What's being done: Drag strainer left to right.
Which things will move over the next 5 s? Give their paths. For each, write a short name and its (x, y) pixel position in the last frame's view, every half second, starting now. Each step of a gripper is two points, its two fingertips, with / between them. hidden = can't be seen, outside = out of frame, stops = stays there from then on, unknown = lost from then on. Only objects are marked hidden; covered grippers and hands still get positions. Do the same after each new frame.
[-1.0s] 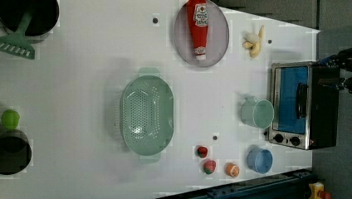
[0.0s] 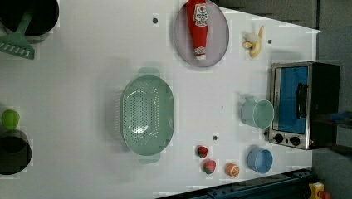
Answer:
green oval strainer: (147, 115) (147, 115) (147, 115) (149, 113) (152, 110) (154, 107) (155, 108) (165, 108) (184, 106) (199, 105) (210, 102)
black robot gripper: (312, 118)/(317, 146) (239, 113)/(245, 142) (165, 108)/(174, 138) (151, 102)/(158, 131) (155, 95)/(160, 123) (158, 92)/(160, 117) (156, 97)/(159, 122) (170, 95)/(173, 120) (187, 93)/(189, 117) (199, 93)/(202, 116) (213, 88)/(216, 111)

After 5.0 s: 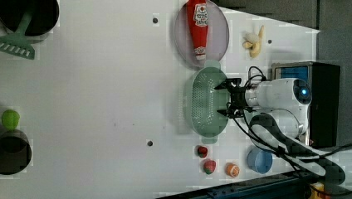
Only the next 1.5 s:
green oval strainer: (211, 102) (222, 103) (233, 103) (240, 103)
black robot gripper: (215, 88)/(217, 111) (225, 90)/(226, 112) (235, 91)/(236, 114) (240, 92)/(241, 114)

